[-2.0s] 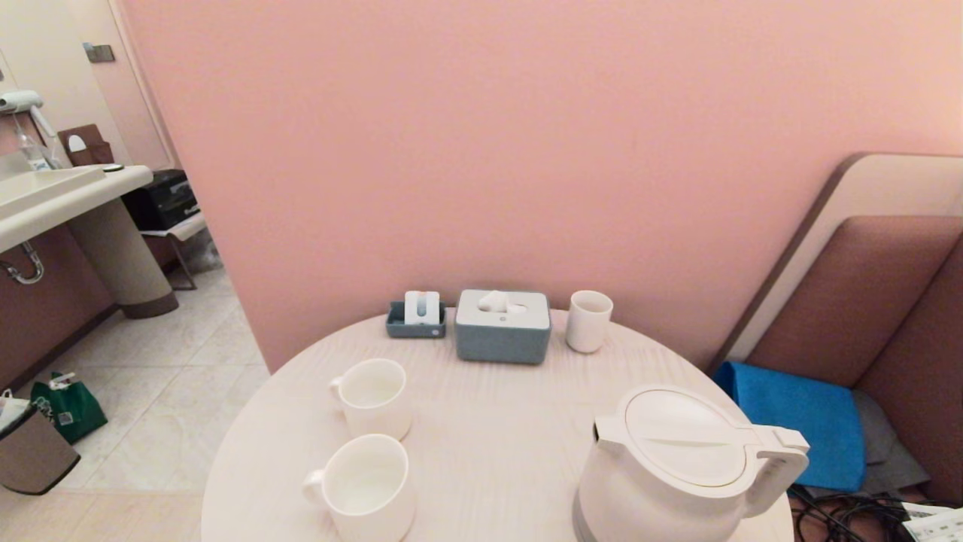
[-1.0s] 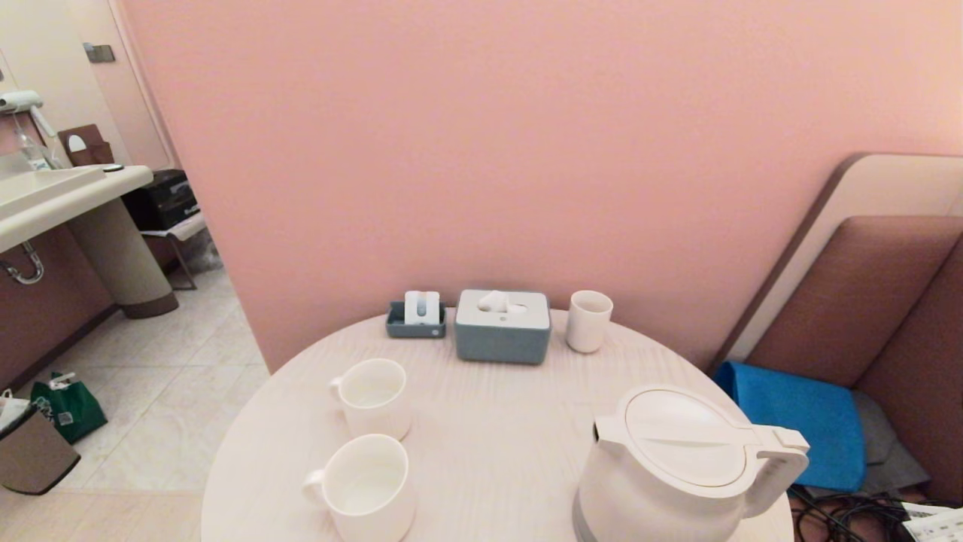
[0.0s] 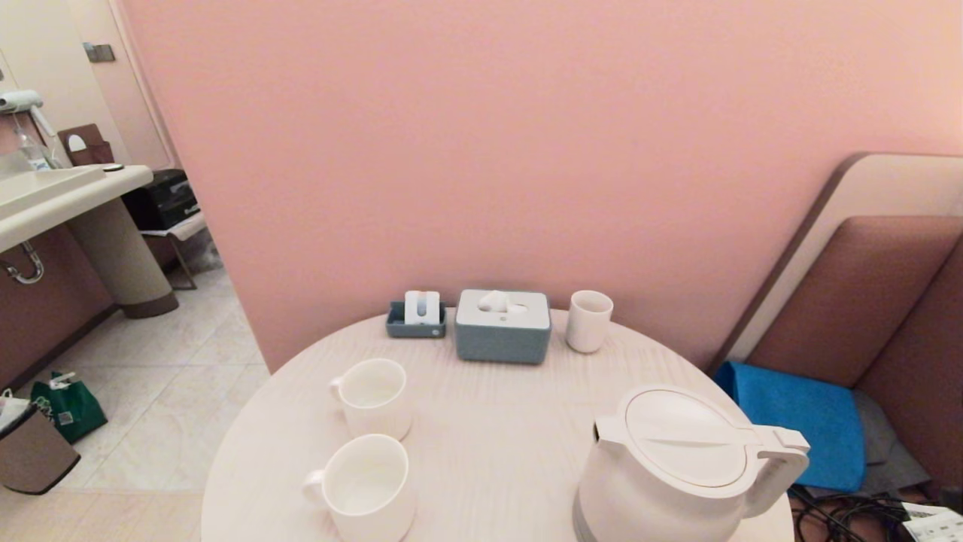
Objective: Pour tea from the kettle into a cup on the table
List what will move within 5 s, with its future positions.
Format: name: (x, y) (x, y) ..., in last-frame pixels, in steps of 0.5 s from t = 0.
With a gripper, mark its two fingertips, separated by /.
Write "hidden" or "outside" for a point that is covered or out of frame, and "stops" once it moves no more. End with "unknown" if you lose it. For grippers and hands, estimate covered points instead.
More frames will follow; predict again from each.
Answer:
robot's right gripper: (947, 429)/(950, 429) (868, 519)/(870, 518) (826, 466)/(828, 465) (809, 467)/(816, 465) (775, 466)/(822, 455) (760, 441)/(827, 433) (742, 415)/(814, 408) (728, 402)/(800, 396) (720, 401)/(791, 395) (724, 399)/(796, 393) (738, 396)/(784, 392)

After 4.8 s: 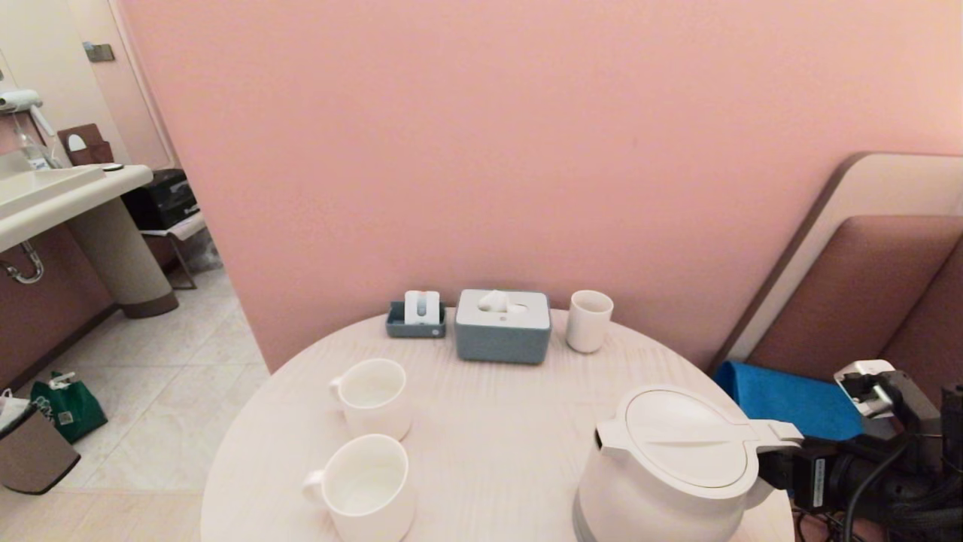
white electric kettle: (676, 479) (686, 480) (688, 484) (690, 465) (685, 428) (644, 364) (591, 335) (539, 327) (487, 319) (462, 335) (457, 337)
robot's right gripper: (727, 396)/(794, 391) (753, 396)/(765, 395) (747, 394)/(757, 392) (754, 362)/(765, 362) (753, 322)/(765, 322) (731, 244)/(744, 245) (652, 218)/(666, 218) (595, 204)/(609, 203) (540, 208)/(554, 205) (507, 238)/(520, 234) (500, 236)/(512, 230)

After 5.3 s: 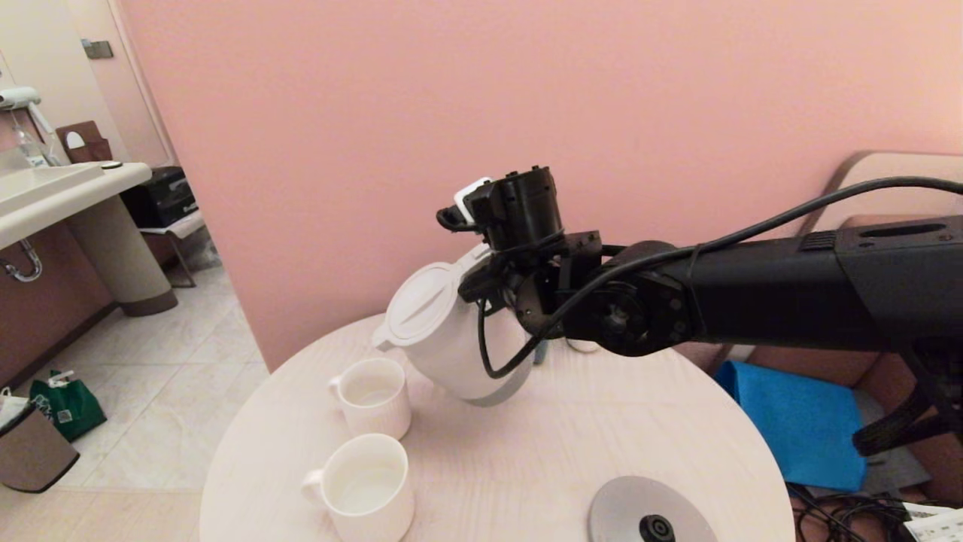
robot's right gripper: (496, 224)/(507, 218) (488, 225)/(499, 218) (478, 217)/(488, 209) (464, 228)/(473, 219) (463, 230)/(471, 221) (465, 226)/(472, 217) (469, 224)/(476, 214) (470, 220)/(476, 211) (470, 219)/(476, 210) (470, 210)/(478, 202) (486, 224)/(496, 219)

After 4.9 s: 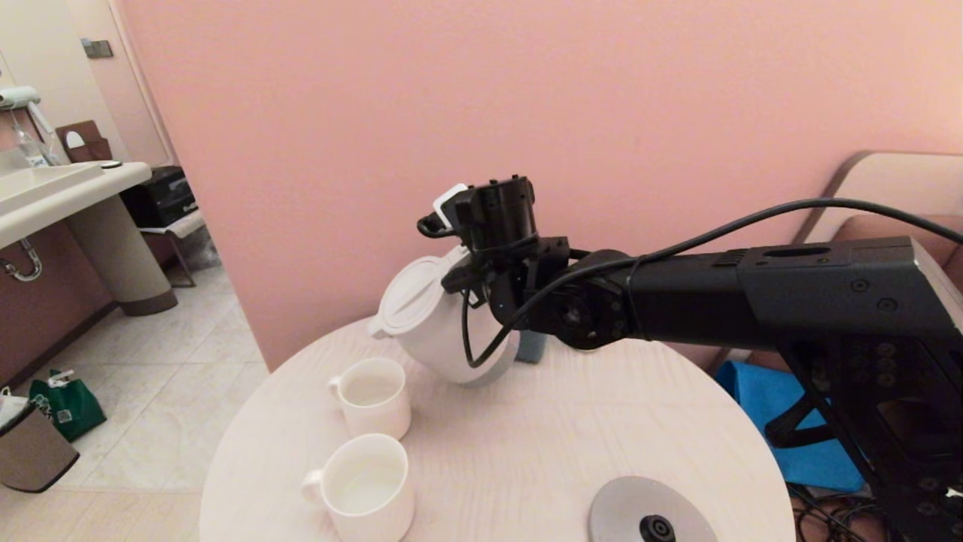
white electric kettle: (448, 318) (458, 313) (486, 336) (477, 376) (481, 403) (474, 378) (469, 372) (464, 366) (460, 372) (455, 382) (453, 379)
robot's right gripper: (483, 218)/(492, 212) (509, 222)/(519, 219) (537, 233)/(549, 230) (535, 259)/(547, 254) (532, 279)/(544, 272) (514, 248)/(525, 240) (499, 245)/(509, 235) (486, 238)/(496, 227) (472, 242)/(480, 230) (466, 251)/(473, 240) (463, 250)/(469, 238)

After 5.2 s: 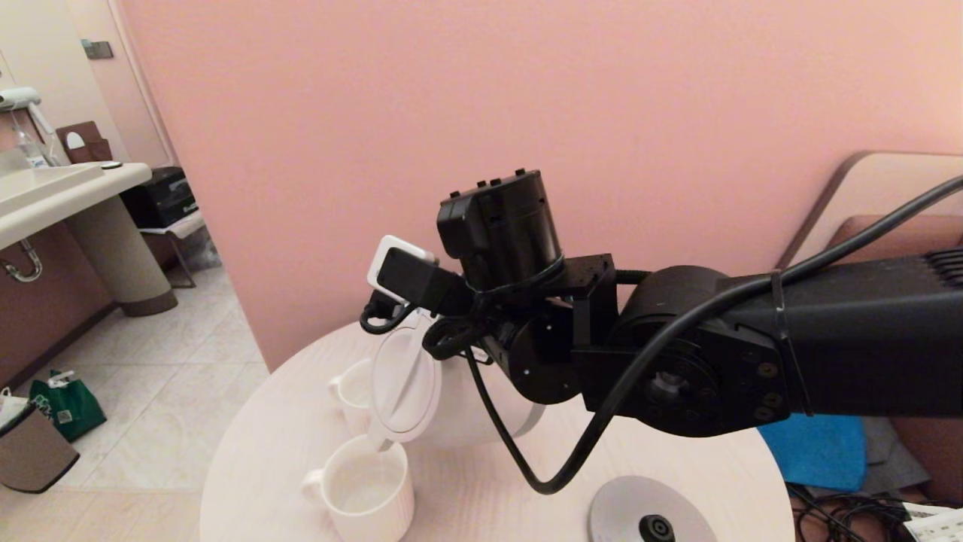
robot's right gripper: (460, 244)/(466, 232) (457, 237)/(463, 225) (457, 238)/(462, 225) (455, 238)/(461, 225) (457, 243)/(462, 231) (450, 253)/(455, 240) (450, 257)/(454, 245) (450, 259)/(454, 247) stops

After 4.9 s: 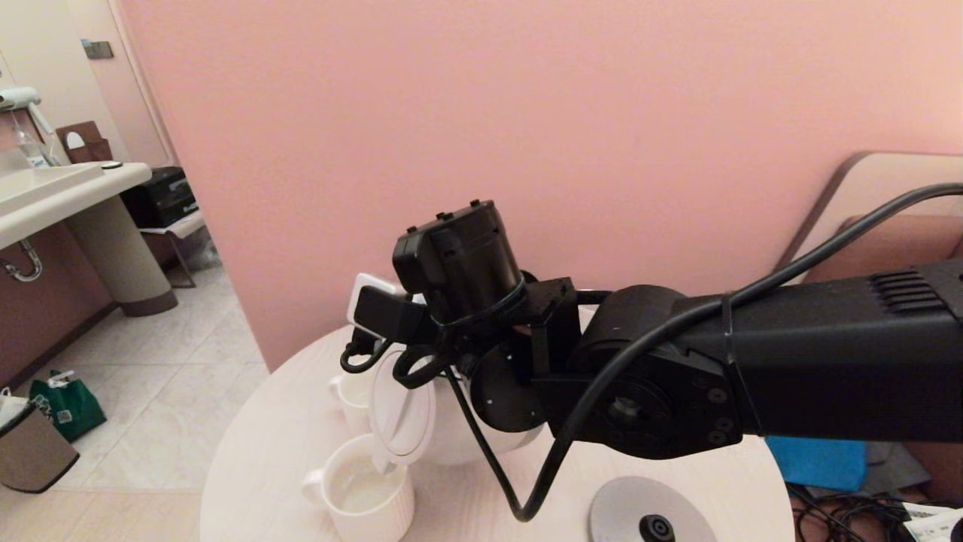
white electric kettle: (450, 396) (459, 393) (476, 373) (529, 372) (588, 366) (652, 405) (717, 480) (726, 512) (711, 502) (701, 492) (699, 486)
robot's right gripper: (452, 264)/(456, 252) (477, 268)/(484, 257) (516, 261)/(525, 253) (585, 273)/(596, 270) (665, 279)/(677, 280) (731, 309)/(744, 311) (800, 380)/(814, 381) (810, 418)/(823, 419) (785, 399)/(798, 400) (771, 401)/(784, 401) (770, 387)/(783, 386)

